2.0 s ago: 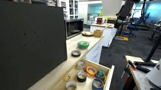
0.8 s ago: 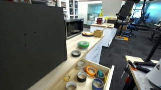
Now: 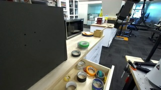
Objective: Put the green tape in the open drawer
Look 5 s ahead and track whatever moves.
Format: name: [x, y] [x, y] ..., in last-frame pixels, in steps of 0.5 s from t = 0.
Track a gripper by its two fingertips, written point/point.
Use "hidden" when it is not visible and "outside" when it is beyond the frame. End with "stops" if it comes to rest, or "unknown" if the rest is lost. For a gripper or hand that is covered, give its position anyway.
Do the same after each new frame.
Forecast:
gripper: [115, 25]/[116, 28] [115, 25]/[115, 28] [114, 27]/[114, 30] [107, 31]/[104, 34] [100, 30]/[99, 33] [95, 30]/[96, 33] [95, 30]/[95, 33] [92, 34]/[92, 37] [88, 35]/[89, 39] [86, 36]/[86, 40] [84, 39]/[84, 42]

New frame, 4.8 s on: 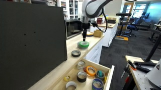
green tape roll: [84, 44] [84, 44] [84, 44] [84, 44] [84, 44] [84, 44] [84, 44] [84, 38] [89, 35] [92, 38] [94, 45]
gripper: [85, 38]/[84, 41] [84, 40]/[83, 44] [85, 42]/[84, 45] [85, 43]/[84, 46] [86, 45]/[85, 48] [85, 45]/[85, 47] [84, 45]/[84, 46] [84, 39]/[84, 40] [89, 37]/[89, 37] [92, 40]/[93, 41] [95, 48]/[96, 49]

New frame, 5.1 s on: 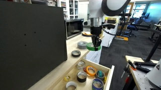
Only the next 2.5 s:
green tape roll: [94, 47] [92, 54] [91, 61] [90, 66] [88, 68] [87, 68]
gripper: [95, 49]/[96, 51] [94, 57]/[95, 59] [92, 65]/[93, 66] [91, 70]/[91, 71] [87, 70]/[88, 73] [84, 63]/[85, 69]

